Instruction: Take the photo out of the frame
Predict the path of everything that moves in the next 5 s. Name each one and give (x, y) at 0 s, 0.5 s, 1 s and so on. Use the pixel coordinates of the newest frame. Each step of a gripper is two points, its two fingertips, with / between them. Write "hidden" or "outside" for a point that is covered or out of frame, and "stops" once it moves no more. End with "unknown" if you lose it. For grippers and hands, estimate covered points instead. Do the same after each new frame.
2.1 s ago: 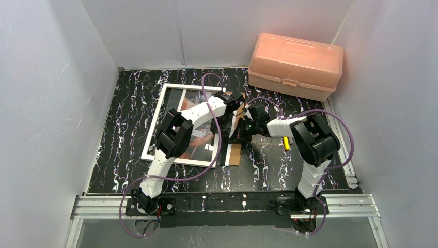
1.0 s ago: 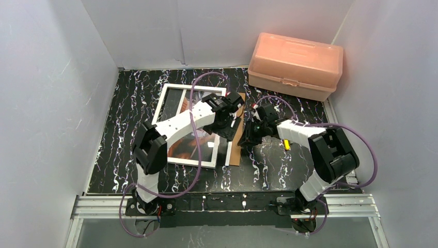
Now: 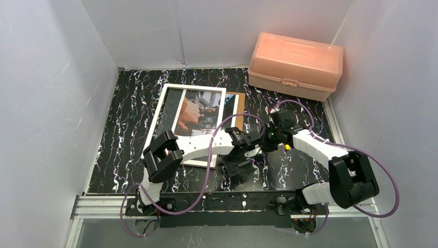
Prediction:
robot's left gripper: (220, 156)/(228, 173) (225, 156)/(230, 170) (222, 155)/(226, 166) (218, 151)/(223, 164) (224, 153)/(229, 164) (225, 152)/(228, 160) (223, 152)/(225, 157) (222, 150)/(223, 152) stops
robot's right gripper: (253, 148)/(257, 149) (262, 154)/(266, 156) (261, 154)/(265, 156) (258, 154)/(262, 156) (268, 151)/(272, 153) (267, 151)/(271, 153) (264, 150)/(268, 152) (261, 150)/(265, 152) (251, 147)/(257, 151) (251, 127)/(257, 133) (235, 119)/(243, 128)

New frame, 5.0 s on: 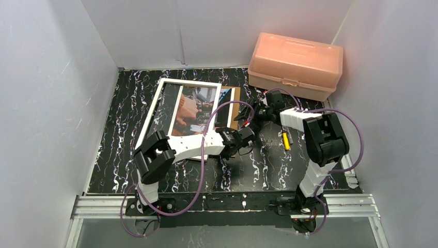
printed photo: (201, 121) (206, 123) (208, 123) (214, 123) (226, 124) (241, 127) (265, 131) (282, 135) stops
robot's left gripper: (220, 150)/(221, 150) (225, 151)/(225, 152) (226, 150)/(234, 159) (223, 144)/(236, 156) (204, 134)/(219, 139) (191, 137)/(207, 140) (186, 140)/(202, 142) (181, 139)/(197, 141) (172, 137)/(191, 136) (151, 131)/(171, 124) (146, 130)/(163, 119)
robot's right gripper: (235, 119)/(243, 128) (230, 122)/(235, 126) (236, 124)/(236, 124) (241, 122)/(241, 122) (254, 121)/(254, 121) (269, 125)/(269, 125) (293, 127)/(293, 127) (310, 126)/(310, 126) (310, 126)/(319, 125) (270, 118)/(290, 120) (246, 117)/(263, 122)

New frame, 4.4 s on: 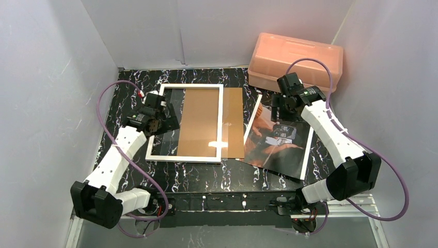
white picture frame: (188, 123) (188, 123) (188, 123) (188, 123) (190, 123) (195, 122) (203, 121) stops
robot's left gripper: (153, 132)/(174, 126) (147, 131)/(165, 121) (145, 128)/(161, 118) (148, 130)/(163, 122) (153, 130)/(166, 122) (161, 130)/(172, 121) (170, 130)/(181, 122) (167, 128)/(182, 120) (160, 113)/(174, 104) (166, 108)/(178, 99) (175, 104)/(182, 96)
robot's right gripper: (277, 120)/(295, 121) (248, 118)/(265, 122) (239, 117)/(254, 123) (234, 119)/(248, 125) (232, 117)/(246, 123) (227, 117)/(241, 124) (226, 117)/(239, 123) (227, 117)/(241, 123) (234, 101)/(248, 108) (231, 98)/(244, 105) (226, 95)/(238, 102)

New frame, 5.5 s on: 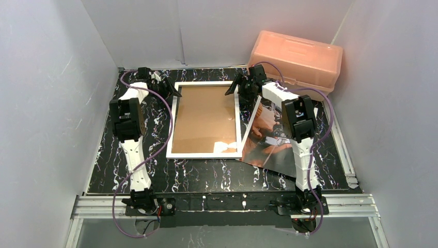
white picture frame: (205, 120) (209, 127) (202, 130) stops
printed photo: (279, 136) (279, 136) (279, 136) (279, 136) (279, 136) (279, 136) (279, 136) (278, 136) (277, 135) (273, 131) (267, 125)
brown backing board: (207, 122) (209, 127) (203, 129) stops
robot's left gripper: (175, 104)/(182, 96) (177, 111)/(185, 103) (170, 113)/(180, 104) (169, 113)/(182, 103) (169, 122)/(183, 111) (184, 138)/(199, 128) (184, 140)/(199, 131) stops
robot's right gripper: (226, 95)/(238, 102) (230, 100)/(242, 108) (222, 104)/(235, 111) (229, 102)/(243, 108) (261, 108)/(278, 116) (295, 136)/(311, 148) (299, 148)/(315, 161) (295, 145)/(309, 158) (295, 147)/(309, 160) (285, 135)/(297, 147) (278, 131)/(286, 144)

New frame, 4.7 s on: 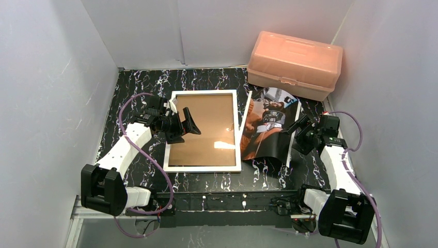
printed photo: (270, 127) (264, 123) (265, 121) (269, 118) (275, 114) (251, 107) (222, 102) (207, 113) (207, 134) (208, 140) (209, 140)
robot's left gripper: (185, 141)/(201, 132) (186, 141)/(202, 133) (187, 139)/(203, 132) (188, 139)/(204, 131) (188, 139)/(204, 132) (183, 135)/(200, 128) (154, 130)/(173, 118) (139, 130)/(160, 119) (145, 130)/(167, 121) (156, 133)/(177, 126) (149, 130)/(171, 124)
robot's right gripper: (282, 131)/(292, 145) (277, 125)/(283, 139) (273, 123)/(279, 135) (282, 123)/(284, 126) (286, 120)/(286, 120) (274, 92)/(274, 92) (222, 79)/(222, 79) (221, 105)/(221, 105) (228, 145)/(228, 145) (229, 145)/(244, 151) (256, 121)/(275, 126)

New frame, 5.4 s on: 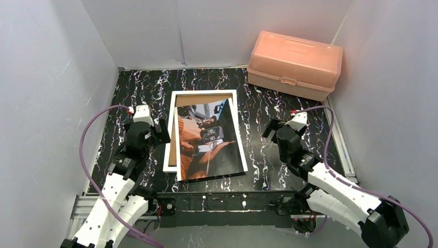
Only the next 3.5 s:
robot's left gripper: (143, 132)/(166, 129) (139, 134)/(160, 130) (138, 134)/(159, 131) (141, 130)/(161, 128) (147, 126)/(165, 125) stops
robot's right gripper: (269, 124)/(288, 129) (285, 117)/(304, 122) (286, 125)/(305, 127) stops

